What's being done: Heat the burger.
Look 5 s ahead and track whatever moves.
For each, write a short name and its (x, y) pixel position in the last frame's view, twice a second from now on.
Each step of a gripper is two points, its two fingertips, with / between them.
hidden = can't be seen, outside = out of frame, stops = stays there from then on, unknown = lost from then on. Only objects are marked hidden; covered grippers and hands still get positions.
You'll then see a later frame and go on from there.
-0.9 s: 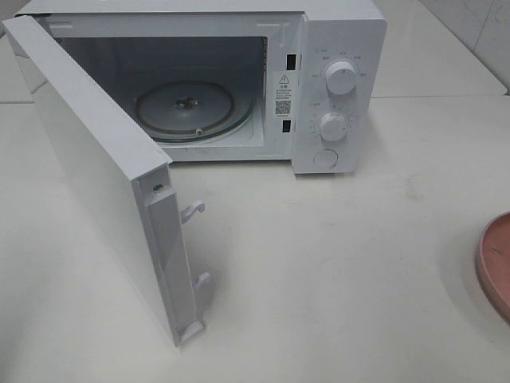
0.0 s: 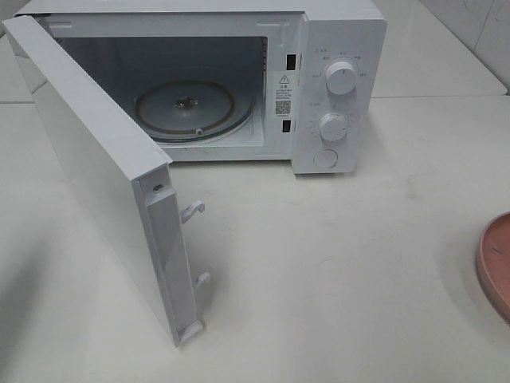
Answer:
white microwave door: (108, 174) (108, 174) (116, 168) (138, 146) (159, 116) (162, 100) (162, 96) stops
black robot gripper: outside outside (52, 131)/(55, 173) (109, 123)/(120, 159) (163, 102)/(189, 132) (215, 86)/(252, 108) (242, 87)/(281, 102) (228, 102)/(266, 117) (212, 145)/(239, 165) (179, 197)/(190, 236) (67, 182)/(80, 236)

